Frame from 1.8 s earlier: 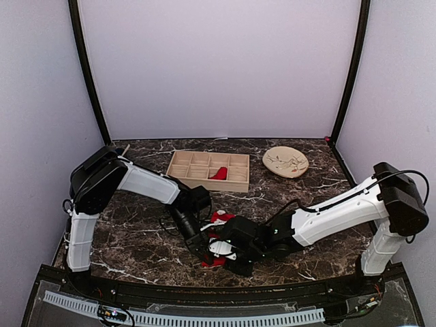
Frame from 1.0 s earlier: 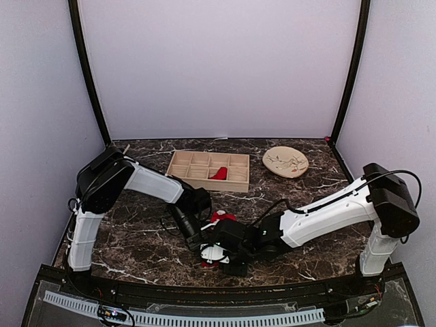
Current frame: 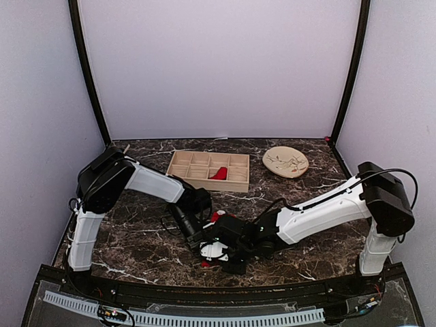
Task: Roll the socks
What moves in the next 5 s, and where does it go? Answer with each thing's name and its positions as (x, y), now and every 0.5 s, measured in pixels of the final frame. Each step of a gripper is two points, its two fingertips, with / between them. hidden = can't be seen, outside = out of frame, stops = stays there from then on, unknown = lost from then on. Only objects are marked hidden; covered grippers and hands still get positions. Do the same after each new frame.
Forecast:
robot's left gripper: (211, 263)/(212, 263) (206, 255)/(209, 255) (202, 241)/(206, 243) (193, 227)/(198, 231) (200, 235)/(203, 240) (202, 244)/(204, 249) (206, 254)/(208, 263) (212, 257)/(213, 268) (215, 260)/(216, 266) stops

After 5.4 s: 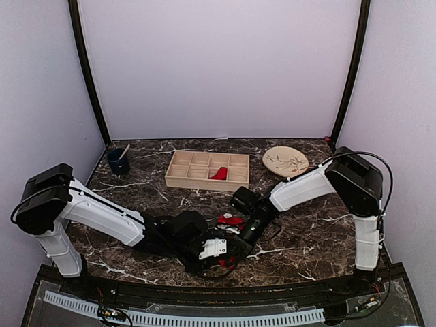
robot's left gripper: (218, 263)/(218, 264) (221, 264)/(221, 265) (220, 261)/(220, 262) (220, 258)/(220, 258) (218, 258)/(219, 258) (218, 257)/(218, 258) (218, 257)/(218, 257) (218, 257)/(218, 257) (217, 257)/(217, 257) (211, 251)/(213, 252) (207, 238)/(210, 240)
robot's right gripper: (227, 265)/(227, 264) (232, 261)/(234, 260) (240, 255)/(243, 253) (249, 247)/(253, 243) (240, 259)/(244, 251) (231, 259)/(235, 249) (230, 264)/(232, 253) (229, 263)/(231, 255) (229, 259)/(230, 257) stops

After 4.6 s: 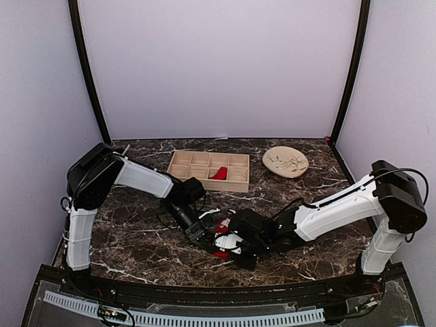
robot's left gripper: (211, 250)/(213, 251) (206, 237)/(209, 239) (199, 230)/(203, 233) (204, 233)/(207, 240) (207, 243)/(209, 254) (211, 247)/(211, 259) (214, 250)/(213, 259) (216, 254)/(215, 261) (216, 255)/(216, 262) (219, 250)/(218, 260) (222, 256)/(221, 258)

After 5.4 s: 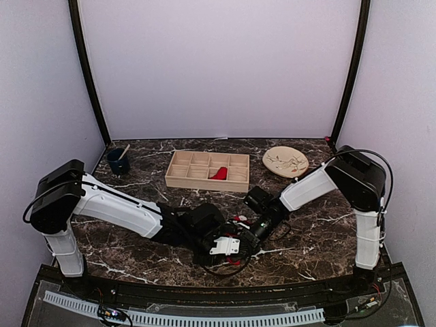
red Christmas sock: (231, 240) (230, 239) (230, 238) (229, 238) (228, 238) (225, 239) (222, 242) stops
robot's left gripper: (224, 256)/(224, 258) (225, 256)/(224, 257) (222, 257)/(222, 258) (221, 256)/(221, 257) (219, 257)/(219, 257) (217, 257)/(218, 258) (213, 261)/(213, 262) (212, 262)/(212, 262) (212, 262)/(212, 262) (212, 262)/(212, 262) (210, 259)/(212, 259)
robot's right gripper: (233, 260)/(234, 260) (237, 252)/(240, 253) (240, 243)/(243, 244) (247, 234)/(251, 233) (249, 230)/(254, 226) (235, 253)/(239, 245) (229, 260)/(233, 249) (226, 263)/(229, 250) (224, 266)/(226, 255) (224, 263)/(224, 260) (224, 262)/(225, 260)

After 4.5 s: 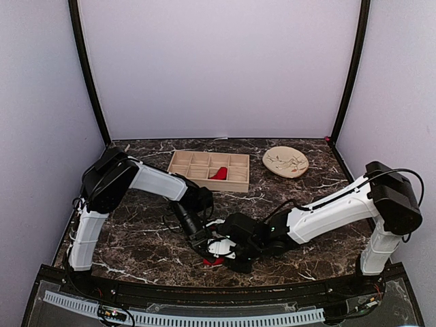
robot's left gripper: (212, 262)/(212, 262) (210, 259)/(212, 259) (207, 253)/(210, 254) (204, 245)/(207, 245) (196, 234)/(200, 236) (206, 236)/(209, 241) (208, 248)/(210, 255) (214, 253)/(215, 262) (216, 257)/(216, 266) (216, 261)/(216, 267) (216, 264)/(216, 266)
robot's right gripper: (224, 263)/(224, 260) (224, 262)/(225, 260) (222, 261)/(222, 260) (223, 260)/(223, 259) (225, 260)/(225, 259) (226, 262)/(227, 261) (228, 264)/(229, 263) (230, 265)/(230, 264) stops

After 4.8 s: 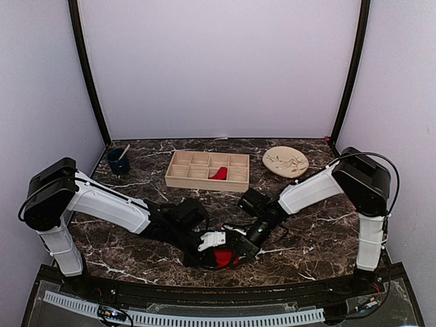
red Christmas sock: (224, 249) (224, 248) (224, 247) (223, 249) (221, 253) (219, 256) (218, 257) stops
robot's left gripper: (216, 264)/(216, 265) (218, 265)/(218, 266) (217, 264)/(217, 265) (216, 264)/(216, 265) (214, 269)/(214, 270) (211, 272)/(212, 273) (211, 271)/(211, 272) (210, 272)/(210, 272) (209, 272)/(210, 272) (205, 271)/(206, 272) (200, 263)/(202, 265)
robot's right gripper: (231, 266)/(232, 265) (232, 264)/(234, 263) (233, 257)/(235, 256) (236, 251)/(239, 249) (240, 246)/(246, 240) (236, 262)/(240, 252) (227, 271)/(230, 260) (226, 272)/(227, 262) (225, 272)/(225, 270) stops

